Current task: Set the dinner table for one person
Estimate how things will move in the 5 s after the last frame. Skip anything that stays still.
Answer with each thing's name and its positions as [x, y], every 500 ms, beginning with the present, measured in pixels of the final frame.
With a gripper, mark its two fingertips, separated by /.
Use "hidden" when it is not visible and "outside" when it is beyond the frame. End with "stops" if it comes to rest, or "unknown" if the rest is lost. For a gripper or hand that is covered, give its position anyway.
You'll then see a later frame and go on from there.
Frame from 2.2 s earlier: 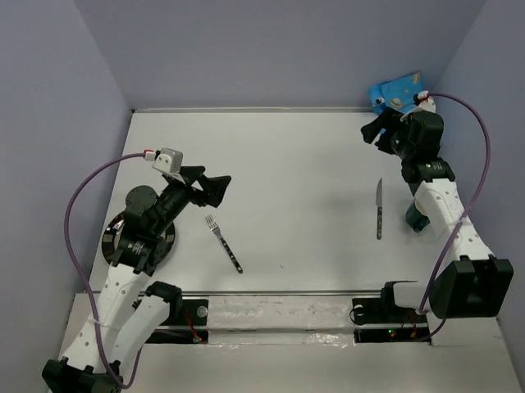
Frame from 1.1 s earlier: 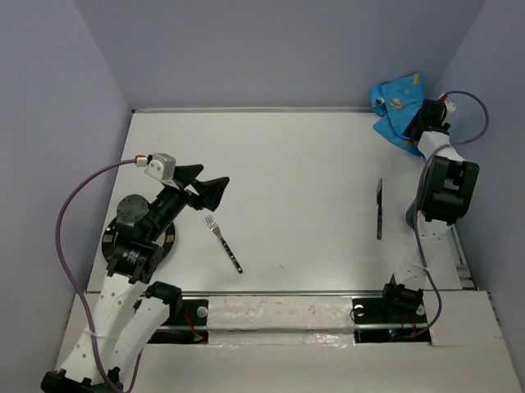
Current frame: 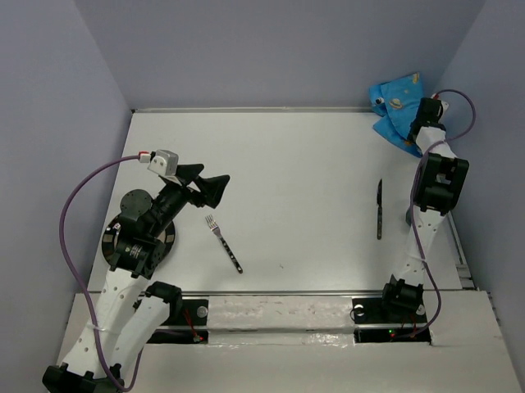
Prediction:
blue patterned cloth placemat: [402, 114] [363, 118] [318, 125] [312, 152] [312, 175] [312, 175] [312, 175] [312, 175] [312, 176] [301, 178] [285, 181]
robot's left gripper: [204, 165]/[228, 175] [203, 165]/[228, 175] [195, 163]/[221, 169] [193, 164]/[219, 166] [202, 168]/[222, 169] [254, 182]/[270, 184] [295, 173]/[308, 178] [303, 174]/[312, 179] [297, 179]/[297, 179] [253, 143]/[253, 143] [193, 123]/[193, 123]
robot's right gripper: [420, 142]/[420, 142] [403, 115]/[403, 115] [342, 78]/[342, 78] [323, 128]/[334, 130] [306, 171]/[316, 171] [329, 193]/[343, 195] [328, 209]/[339, 210] [330, 206]/[335, 207] [333, 203]/[333, 203] [339, 168]/[339, 168] [359, 135]/[359, 135]

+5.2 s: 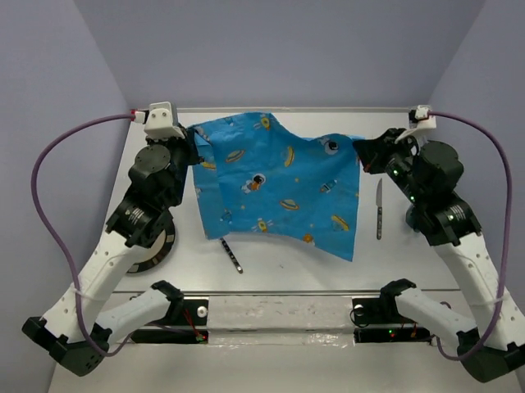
blue patterned cloth placemat: [277, 182] [286, 192] [290, 196] stops
black-handled fork: [224, 244] [224, 244] [224, 244] [224, 244] [224, 244] [219, 245] [214, 250] stops
robot's left gripper: [192, 129]/[192, 129] [210, 145]/[210, 145] [201, 150]/[226, 148] [227, 175]/[240, 174] [195, 177]/[209, 173] [194, 174]/[208, 170] [195, 177]/[209, 173] [233, 198]/[245, 198] [246, 215]/[254, 216] [242, 222]/[250, 223] [240, 225]/[245, 225]
robot's right gripper: [352, 140]/[352, 140] [348, 161]/[348, 161] [337, 154]/[349, 157] [282, 188]/[282, 188] [240, 240]/[246, 236] [225, 251]/[227, 249] [216, 262]/[224, 253] [266, 221]/[272, 219] [289, 216]/[293, 215] [292, 217]/[297, 216] [295, 218]/[299, 217]

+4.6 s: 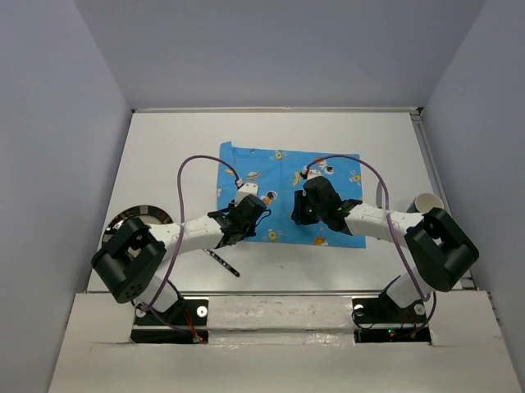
dark-rimmed plate: [138, 238] [138, 238] [138, 238] [138, 238] [138, 238] [138, 238] [138, 238] [138, 238] [136, 239] [135, 238] [172, 181]
robot's left gripper: [242, 223]/[250, 224] [241, 224]/[244, 225] [237, 217]/[237, 217] [205, 210]/[205, 210] [185, 218]/[202, 203] [170, 183]/[194, 171] [152, 161]/[180, 157] [159, 166]/[186, 164] [156, 167]/[184, 165] [152, 168]/[180, 167] [144, 170]/[173, 168]
robot's right gripper: [292, 217]/[297, 216] [295, 218]/[300, 217] [302, 219]/[307, 218] [309, 217]/[313, 217] [309, 218]/[314, 218] [280, 204]/[289, 202] [186, 210]/[193, 207] [170, 218]/[179, 214] [162, 235]/[166, 233] [163, 225]/[163, 225] [196, 175]/[196, 175]

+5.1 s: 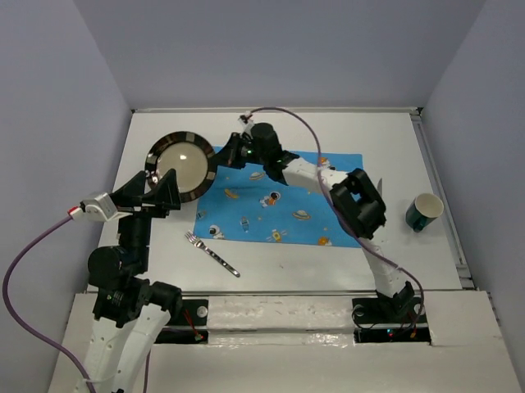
dark-rimmed plate: [181, 167] [263, 166] [281, 186] [281, 193] stops
robot's left gripper: [143, 170]/[172, 167] [153, 168]/[181, 166] [160, 168]/[188, 165] [161, 168]/[189, 166] [161, 168]/[189, 166] [162, 168]/[190, 166] [164, 168]/[192, 166] [162, 169]/[190, 169] [167, 176]/[193, 182] [163, 180]/[188, 188] [163, 180]/[188, 188]
robot's right gripper: [208, 163]/[208, 163] [290, 168]/[290, 168] [306, 186]/[306, 186] [304, 191]/[307, 194] [321, 179]/[322, 179] [333, 173]/[333, 173] [336, 162]/[336, 162] [353, 139]/[362, 143] [408, 166]/[427, 180] [413, 186]/[428, 198] [418, 194]/[418, 194]

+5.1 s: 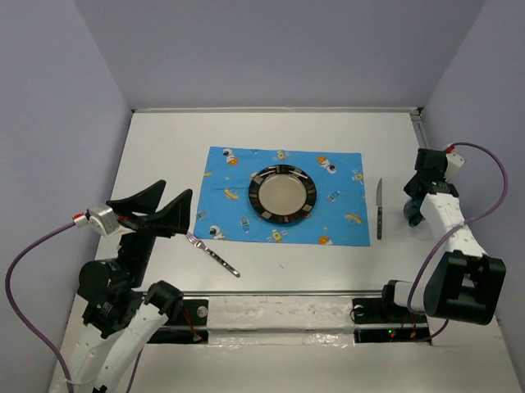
black-handled knife: [379, 209] [379, 209] [379, 209] [379, 209] [379, 209] [379, 207] [359, 189] [332, 175] [329, 196] stops
dark green mug: [421, 207] [367, 163] [350, 156] stops
robot's left gripper: [163, 179]/[189, 187] [169, 175]/[195, 181] [174, 172]/[201, 175] [174, 172]/[201, 176] [171, 175]/[198, 182] [168, 177]/[194, 185] [169, 177]/[195, 184] [168, 172]/[197, 173] stops
robot's right gripper: [418, 191]/[418, 191] [355, 147]/[355, 147] [342, 144]/[342, 144] [342, 141]/[357, 142] [379, 195]/[388, 199] [375, 209]/[382, 213] [383, 196]/[383, 196] [329, 188]/[329, 188] [329, 198]/[329, 198] [328, 197]/[331, 197] [289, 198]/[299, 196]

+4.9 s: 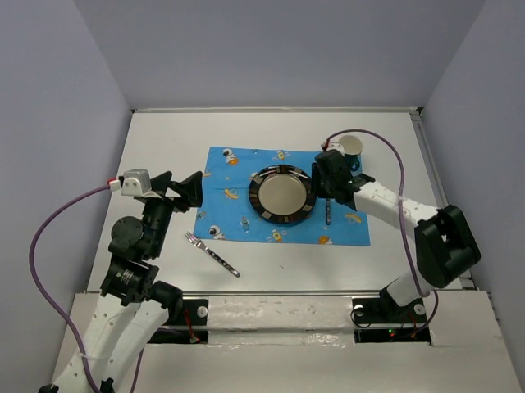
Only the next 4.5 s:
black-handled fork: [212, 254] [212, 254] [211, 254] [219, 224] [231, 194] [233, 192] stops
robot's left gripper: [170, 171]/[199, 171] [162, 171]/[191, 168] [164, 171]/[193, 169] [159, 171]/[187, 168] [156, 172]/[185, 168] [160, 172]/[189, 169] [162, 172]/[191, 169] [163, 171]/[192, 169] [155, 172]/[184, 167] [167, 164]/[196, 162]
robot's right gripper: [310, 190]/[320, 190] [237, 251]/[245, 244] [218, 265]/[224, 259] [220, 252]/[220, 252] [233, 194]/[233, 194] [232, 197]/[232, 197] [234, 197]/[234, 197] [224, 195]/[241, 196] [247, 166]/[274, 159] [333, 169]/[362, 163]

